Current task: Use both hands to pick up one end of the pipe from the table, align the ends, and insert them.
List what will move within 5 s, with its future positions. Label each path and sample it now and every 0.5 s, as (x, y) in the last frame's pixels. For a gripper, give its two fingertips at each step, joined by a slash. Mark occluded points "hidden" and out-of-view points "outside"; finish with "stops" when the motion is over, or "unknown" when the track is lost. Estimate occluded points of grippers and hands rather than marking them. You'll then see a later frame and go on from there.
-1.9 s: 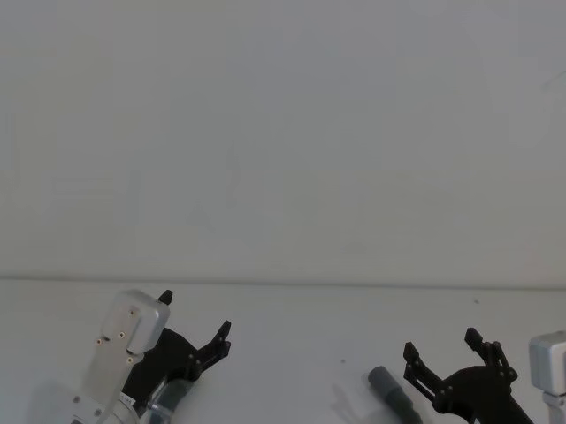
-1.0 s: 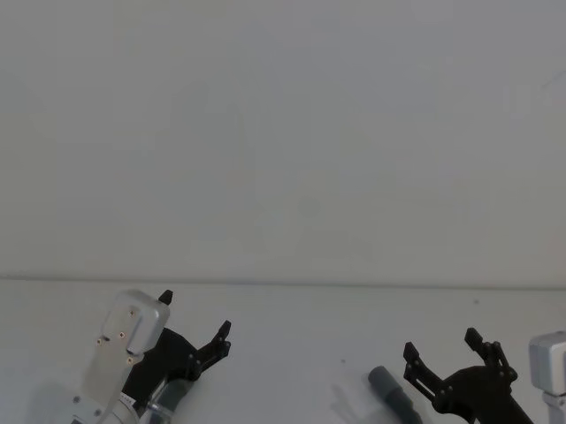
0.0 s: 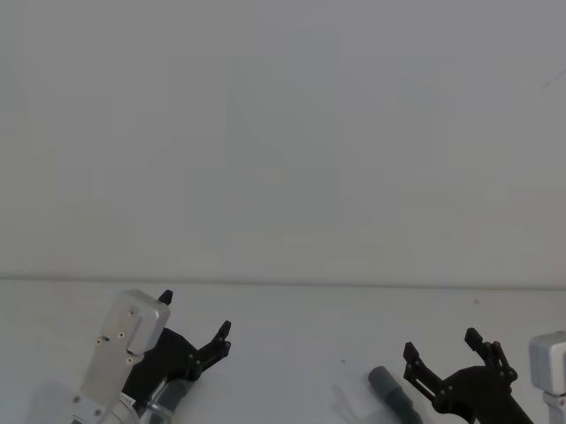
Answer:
robot's left gripper: (173, 294)/(228, 325) (173, 294)/(228, 325) (173, 294)/(228, 325) (172, 304)/(227, 335) (164, 328)/(220, 356) (169, 340)/(225, 367) (174, 341)/(230, 368) (173, 349)/(229, 375) (162, 358)/(216, 389) (162, 358)/(210, 394) (156, 360)/(206, 391)

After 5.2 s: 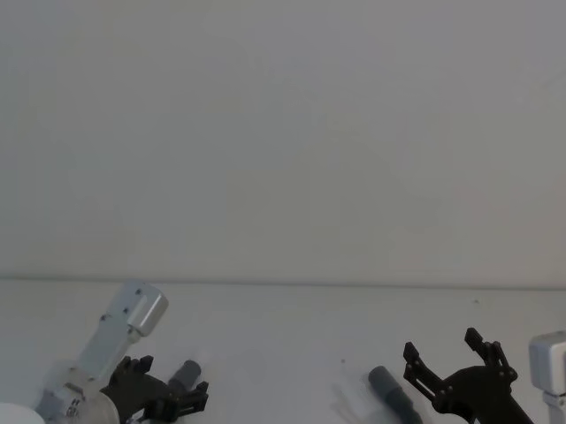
robot's left gripper: (153, 359)/(205, 386) (151, 361)/(203, 383) (154, 357)/(205, 378) (156, 360)/(205, 380) (159, 363)/(208, 383) (162, 364)/(210, 383) (166, 363)/(213, 381) (166, 365)/(214, 382) (168, 365)/(215, 384) (177, 368)/(207, 381) (183, 371)/(199, 378)

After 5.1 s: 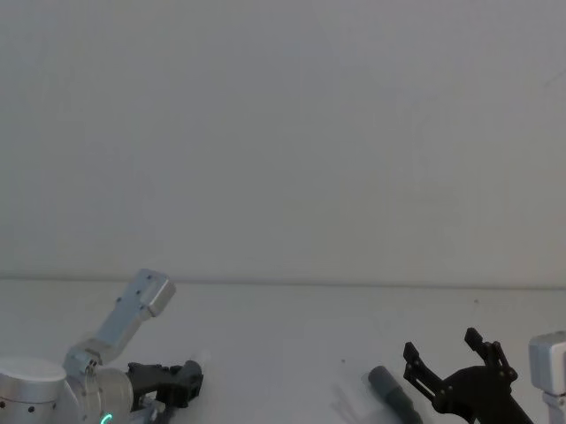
robot's right gripper: (405, 346)/(465, 330) (405, 346)/(465, 330) (403, 353)/(462, 335) (406, 368)/(462, 344) (398, 383)/(451, 356) (387, 395)/(437, 364) (385, 404)/(434, 376) (383, 410)/(433, 384) (385, 412)/(435, 388) (385, 415)/(436, 392) (387, 416)/(433, 395)

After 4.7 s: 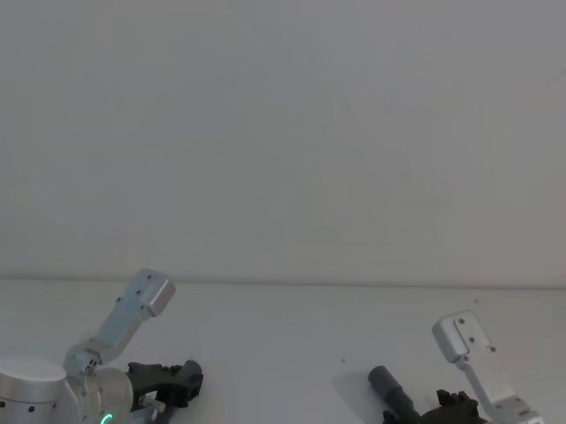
gray pipe with white connector: (177, 390) (177, 390) (177, 390) (177, 390) (183, 372) (181, 347) (176, 330) (185, 318) (198, 313) (215, 312) (231, 311)
gray corrugated pipe: (402, 406) (405, 405) (407, 404) (409, 403) (409, 403) (409, 397) (397, 371) (377, 371) (368, 373) (367, 377) (366, 381)
robot's left gripper: (183, 371)/(199, 378) (183, 371)/(199, 378) (183, 371)/(199, 378) (184, 371)/(199, 378) (194, 352)/(208, 362) (197, 329)/(209, 343) (200, 314)/(207, 332) (206, 308)/(211, 327) (224, 290)/(226, 310) (252, 284)/(252, 305) (264, 297)/(263, 318)
robot's right gripper: (385, 416)/(436, 393) (391, 413)/(428, 397) (403, 409)/(417, 403) (405, 409)/(415, 404) (405, 409)/(415, 404) (403, 403)/(413, 399) (391, 376)/(400, 370) (369, 371)/(378, 364) (351, 390)/(358, 381) (351, 396)/(358, 386) (359, 394)/(365, 383)

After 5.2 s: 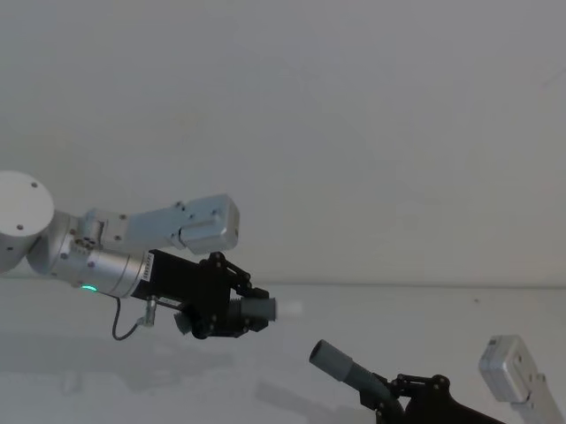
gray pipe with white connector: (238, 311) (244, 318) (248, 322) (250, 324) (249, 324) (248, 325) (250, 327) (252, 328) (252, 328) (252, 332) (255, 335)
robot's left gripper: (268, 303)/(266, 324) (274, 311)/(272, 333) (279, 315)/(276, 337) (281, 316)/(278, 337) (279, 316)/(276, 338) (279, 320)/(276, 341) (281, 324)/(277, 345) (283, 323)/(279, 344) (282, 323)/(278, 344) (282, 327)/(278, 348) (285, 331)/(281, 352)
robot's right gripper: (361, 393)/(367, 383) (364, 393)/(370, 382) (360, 392)/(367, 381) (357, 389)/(363, 378) (359, 388)/(366, 378) (363, 386)/(370, 376) (368, 378)/(375, 368) (366, 387)/(373, 376) (361, 395)/(368, 384) (361, 393)/(367, 382) (361, 391)/(368, 380)

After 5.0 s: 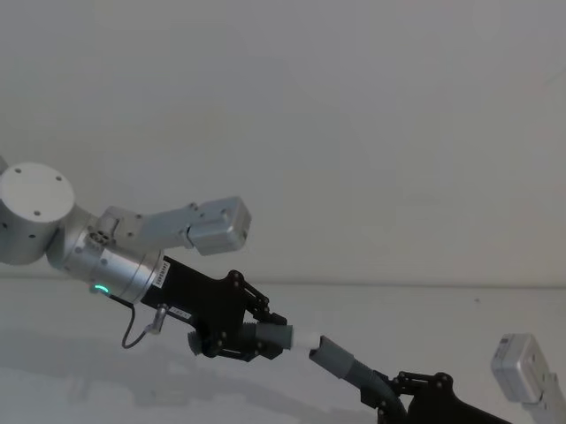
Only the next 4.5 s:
gray pipe with white connector: (255, 335) (256, 337) (253, 340) (253, 338) (256, 335) (257, 336) (252, 346) (244, 352) (241, 351) (248, 346)
gray corrugated pipe: (365, 378) (368, 375) (367, 376) (362, 383) (357, 394) (355, 399) (355, 397) (355, 394) (354, 396) (354, 399)
robot's left gripper: (285, 331)/(281, 352) (286, 334)/(281, 355) (282, 338)/(277, 359) (281, 338)/(274, 359) (286, 333)/(279, 354) (289, 335)/(281, 356) (284, 346)/(274, 367) (276, 354)/(265, 374) (270, 354)/(258, 373) (279, 349)/(266, 368)
robot's right gripper: (361, 391)/(368, 380) (363, 388)/(370, 377) (364, 388)/(370, 376) (360, 395)/(365, 383) (353, 407)/(359, 394) (350, 412)/(355, 398) (352, 408)/(357, 395) (353, 406)/(358, 393) (352, 409)/(357, 396) (352, 412)/(357, 398)

